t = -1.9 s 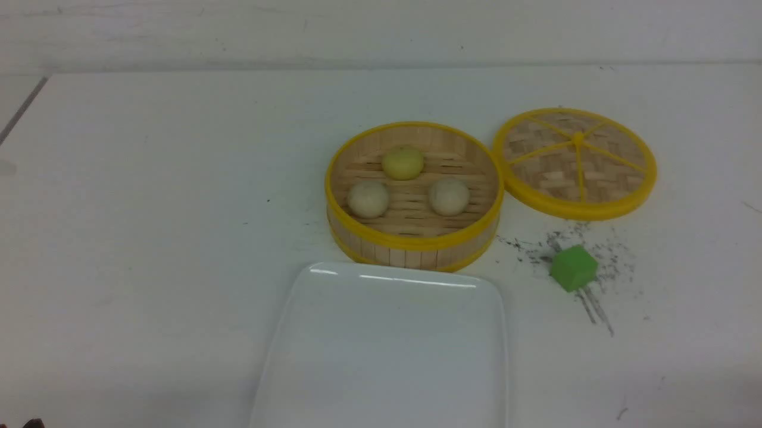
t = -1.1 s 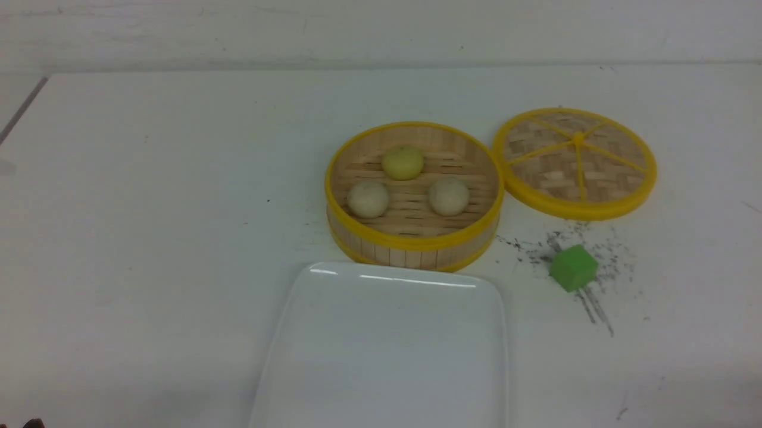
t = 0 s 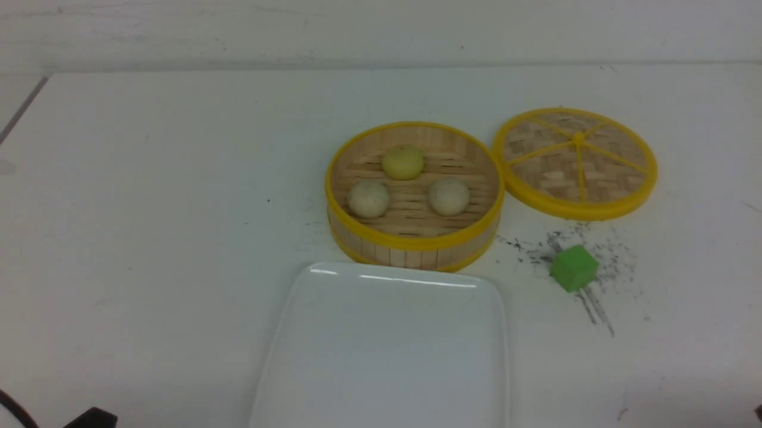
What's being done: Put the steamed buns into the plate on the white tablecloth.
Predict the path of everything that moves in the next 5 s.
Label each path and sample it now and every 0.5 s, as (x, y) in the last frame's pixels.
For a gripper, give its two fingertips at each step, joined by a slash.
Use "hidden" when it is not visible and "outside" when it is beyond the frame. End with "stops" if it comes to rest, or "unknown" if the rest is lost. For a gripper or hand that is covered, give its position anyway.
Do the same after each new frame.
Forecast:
white steamed bun: (449, 196) (449, 196) (449, 196) (451, 193) (455, 187) (460, 182) (445, 350) (444, 380) stops
robot's left gripper: outside/(98, 421) (61, 386)/(61, 385) outside outside/(125, 423) outside/(124, 423) (106, 426)/(125, 416) (98, 416)/(119, 405) (109, 413)/(134, 400) (157, 315)/(184, 304) (330, 218)/(356, 215) (355, 186)/(387, 189)
robot's right gripper: outside outside (577, 349)/(586, 347) (459, 200)/(487, 190) (440, 201)/(455, 195) (458, 174)/(461, 173) (429, 369)/(445, 357) (472, 254)/(499, 229) (714, 318)/(714, 318) (744, 393)/(744, 393) (741, 390)/(742, 389)

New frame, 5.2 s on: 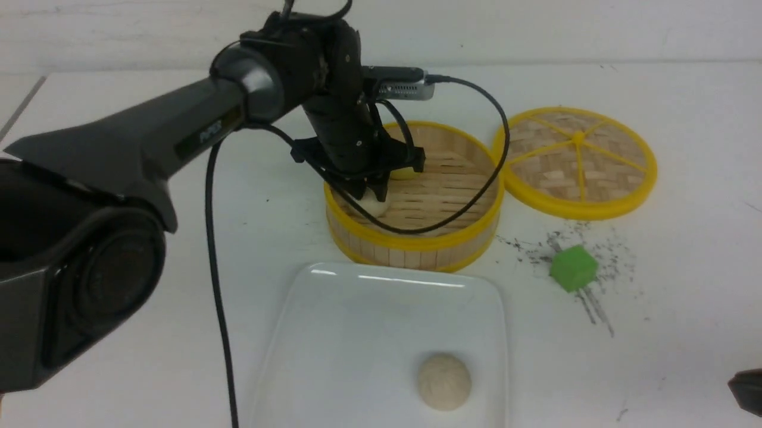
white steamed bun: (369, 199) (357, 121) (337, 215) (334, 302) (336, 325) (336, 327) (336, 327) (336, 327) hidden hidden hidden
yellow steamed bun: (402, 163) (402, 163) (402, 163) (402, 163) (402, 163) (402, 163) (402, 164) hidden (342, 384) (354, 398) (349, 405)
robot's left gripper: (365, 193)/(386, 195) (365, 127)/(366, 127) (337, 170)/(339, 170) (330, 300)/(337, 301) (348, 199)/(387, 199) (383, 152)/(416, 150) (399, 149)/(401, 149) outside (339, 393)/(342, 394) (348, 374)/(371, 380) (357, 342)/(399, 351)
robot's right gripper: (741, 390)/(742, 389) (740, 391)/(742, 389) (740, 391)/(743, 388) (739, 392)/(744, 387) (739, 392)/(745, 386) (736, 391)/(744, 383) (735, 392)/(745, 383) (735, 394)/(747, 383) (736, 396)/(748, 384) (738, 398)/(751, 386) outside

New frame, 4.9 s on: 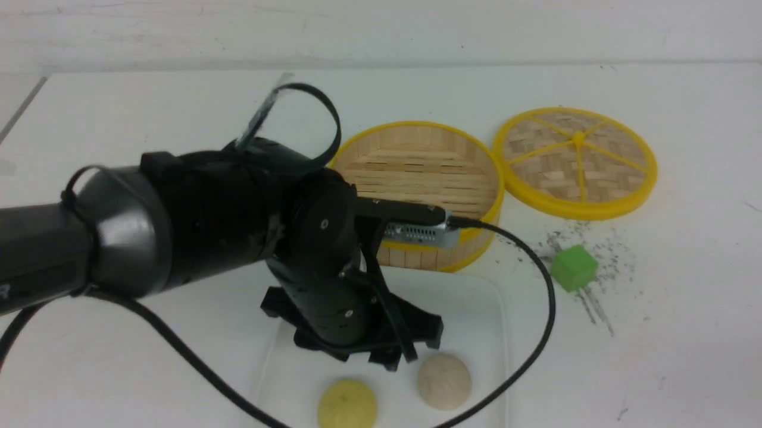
robot's left gripper: (351, 353)/(394, 362) (365, 335)/(399, 342) (376, 346)/(376, 346) (377, 345)/(377, 345) (377, 344)/(377, 344) (372, 341)/(373, 341) (357, 320)/(359, 320) (304, 203)/(306, 204) (184, 303)/(186, 304) (282, 296)/(285, 297) (279, 303)/(283, 305)

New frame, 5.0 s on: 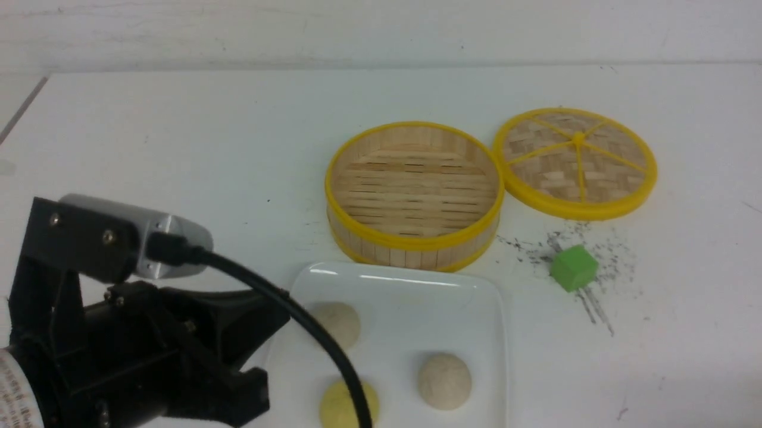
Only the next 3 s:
robot's left gripper: (279, 303)/(283, 305) (97, 354)/(104, 355) (39, 427)/(47, 427) outside outside stops

